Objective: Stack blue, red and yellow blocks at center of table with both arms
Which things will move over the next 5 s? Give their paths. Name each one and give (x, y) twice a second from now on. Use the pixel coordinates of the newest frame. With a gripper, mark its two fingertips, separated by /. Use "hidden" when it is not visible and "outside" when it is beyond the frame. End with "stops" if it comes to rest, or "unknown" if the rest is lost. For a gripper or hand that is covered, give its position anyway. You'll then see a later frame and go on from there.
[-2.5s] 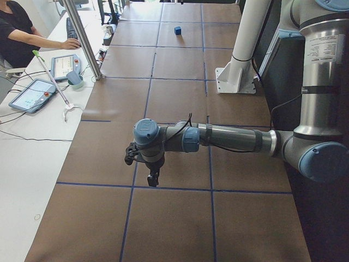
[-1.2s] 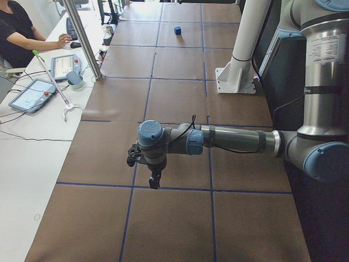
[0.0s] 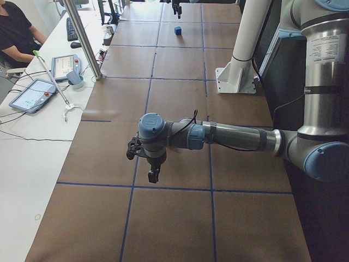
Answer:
blue block: (178, 31) (178, 31) (178, 31) (178, 31) (177, 43) (176, 55) (176, 67) (176, 70) (177, 73) (178, 76) (178, 76)
robot's right gripper: (180, 19)/(176, 15) (178, 26)/(174, 22) (178, 33)/(175, 28) (178, 33)/(176, 30) (178, 33)/(177, 31) (177, 50)/(177, 47) (174, 69)/(176, 66) (175, 77)/(176, 73) (176, 79)/(177, 74) stops

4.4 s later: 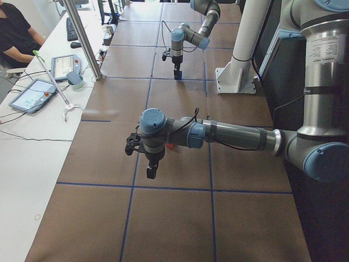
red block: (171, 142) (171, 142) (171, 142) (171, 142) (171, 142) (171, 142) (171, 142) (171, 142) (170, 136) (171, 120) (177, 86)
robot's left gripper: (154, 176)/(159, 158) (154, 176)/(159, 158) (154, 176)/(159, 158) (154, 174)/(160, 156) (156, 163)/(163, 147) (163, 149)/(170, 136) (168, 146)/(174, 134) (169, 145)/(175, 134) (167, 143)/(171, 136) (168, 118)/(170, 112) (179, 87)/(180, 81)
robot's right gripper: (177, 79)/(178, 75) (178, 80)/(179, 75) (178, 80)/(179, 76) (177, 79)/(178, 72) (173, 66)/(175, 60) (174, 54)/(176, 49) (176, 53)/(178, 47) (177, 53)/(178, 47) (177, 51)/(179, 45) (178, 45)/(179, 39) (177, 39)/(177, 33)

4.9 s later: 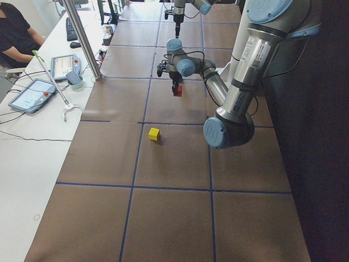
red block: (178, 91) (176, 75) (177, 69) stops
robot's left gripper: (177, 93)/(178, 87) (177, 76)/(177, 70) (174, 72)/(174, 67) (178, 73)/(178, 69) (177, 73)/(178, 69) (177, 74)/(178, 69) (176, 74)/(178, 70) (176, 75)/(178, 68) (176, 72)/(178, 64) (167, 86)/(172, 78) (154, 108)/(159, 98)
robot's right gripper: (177, 40)/(178, 34) (176, 36)/(176, 30) (176, 34)/(176, 28) stops

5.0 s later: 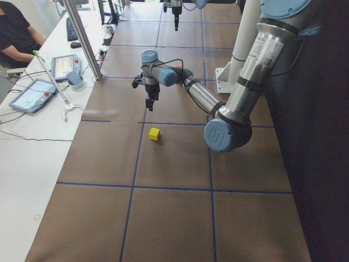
yellow block: (154, 134) (154, 134) (154, 134) (154, 134) (155, 117) (156, 100) (165, 81) (178, 61) (177, 62) (177, 64) (176, 65)
robot's left gripper: (153, 109)/(158, 99) (144, 132)/(150, 121) (148, 138)/(153, 126) (150, 140)/(155, 128) (155, 138)/(158, 130) (154, 114)/(156, 107) (167, 77)/(168, 71) (178, 66)/(179, 61) (176, 68)/(177, 63) stops
robot's right gripper: (177, 32)/(177, 26) (177, 31)/(177, 25) (177, 32)/(177, 26) (177, 32)/(177, 25) (177, 32)/(177, 25) (177, 31)/(177, 25) (174, 27)/(175, 22) stops

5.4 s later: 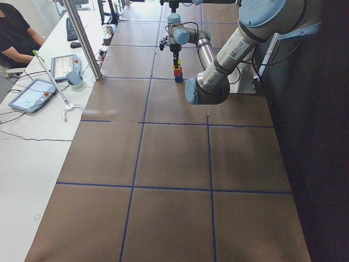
robot's left gripper: (177, 69)/(177, 65) (177, 70)/(177, 65) (177, 70)/(177, 64) (177, 67)/(178, 59) (172, 73)/(174, 64) (162, 100)/(167, 89) (152, 146)/(161, 132) (153, 183)/(161, 164) (161, 190)/(165, 170) stops
robot's right gripper: (173, 26)/(174, 20) (173, 26)/(174, 20) (173, 26)/(174, 20) (173, 26)/(174, 21) (172, 20)/(171, 15) (170, 12)/(169, 8) (171, 5)/(170, 1) (173, 3)/outside (177, 4)/outside stops

